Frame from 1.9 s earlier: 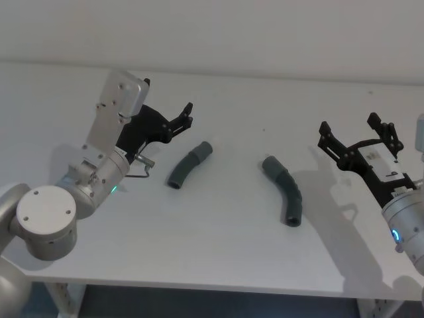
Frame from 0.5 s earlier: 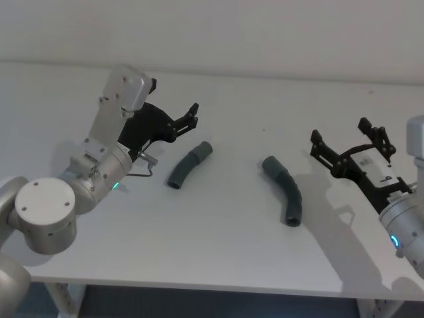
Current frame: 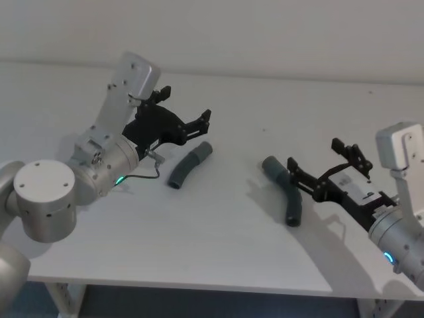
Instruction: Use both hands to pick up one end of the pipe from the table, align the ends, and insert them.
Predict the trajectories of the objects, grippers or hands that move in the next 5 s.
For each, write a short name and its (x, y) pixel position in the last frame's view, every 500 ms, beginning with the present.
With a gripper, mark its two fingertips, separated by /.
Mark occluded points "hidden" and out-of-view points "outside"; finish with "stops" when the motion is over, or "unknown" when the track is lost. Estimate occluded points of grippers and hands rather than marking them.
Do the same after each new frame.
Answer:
robot's left gripper: (171, 90)/(209, 115) (176, 106)/(212, 130) (176, 122)/(209, 147) (181, 131)/(211, 156) (183, 136)/(213, 161) (186, 140)/(216, 164) (188, 145)/(216, 169) (190, 146)/(218, 169) (197, 150)/(213, 163) (199, 153)/(210, 161) (199, 153)/(210, 161)
robot's right gripper: (290, 161)/(332, 141) (279, 174)/(320, 154) (276, 178)/(317, 158) (275, 180)/(316, 159) stops

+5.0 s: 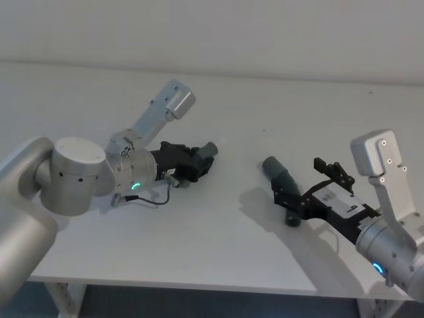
grey corrugated pipe with white connector: (198, 158) (198, 158) (198, 158) (198, 158) (198, 158) (198, 158) (198, 158) (199, 157) (200, 148) (201, 134) (203, 131)
grey corrugated pipe with socket: (286, 189) (286, 189) (286, 189) (286, 189) (286, 189) (286, 189) (285, 190) (284, 188) (286, 181) (290, 172) (291, 169)
robot's left gripper: (199, 153)/(210, 161) (200, 153)/(210, 161) (200, 153)/(210, 161) (200, 153)/(210, 161) (200, 153)/(210, 161) (200, 153)/(210, 161) (200, 153)/(210, 161) (200, 153)/(210, 161) (205, 132)/(215, 141) (205, 120)/(215, 129) (210, 124)/(218, 135)
robot's right gripper: (274, 181)/(314, 160) (271, 180)/(311, 161) (270, 181)/(310, 165) (268, 185)/(307, 170) (267, 189)/(306, 174) (267, 190)/(302, 177) (276, 188)/(293, 181) (279, 186)/(289, 182) (277, 169)/(287, 165) (282, 163)/(291, 157) (284, 168)/(293, 161)

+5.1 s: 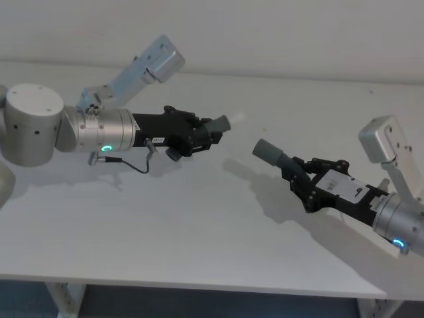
grey corrugated pipe with white connector: (204, 132) (209, 144) (209, 150) (207, 154) (204, 158) (201, 160) (201, 162) (205, 160) (205, 160) (204, 159) (207, 158)
grey corrugated pipe with socket: (291, 170) (287, 172) (285, 176) (285, 180) (286, 183) (288, 183) (290, 179) (293, 180) stops
robot's left gripper: (212, 125)/(220, 137) (221, 138)/(226, 150) (218, 143)/(222, 155) (218, 148)/(221, 161) (216, 153)/(220, 165) (212, 155)/(216, 167) (213, 156)/(217, 168) (217, 155)/(221, 167) (217, 155)/(221, 167) (214, 154)/(218, 166) (220, 153)/(224, 165)
robot's right gripper: (284, 169)/(292, 161) (277, 172)/(285, 163) (277, 176)/(284, 167) (277, 181)/(284, 172) (278, 184)/(284, 174) (281, 184)/(287, 174) (283, 180)/(289, 170) (286, 180)/(292, 171) stops

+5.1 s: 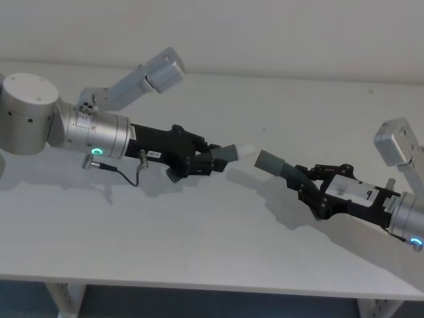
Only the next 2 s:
grey corrugated pipe with white connector: (209, 158) (213, 160) (218, 161) (225, 163) (227, 166)
robot's left gripper: (221, 153)/(225, 164) (224, 155)/(228, 167) (230, 155)/(234, 167) (238, 159)/(241, 170) (239, 160)/(243, 172)

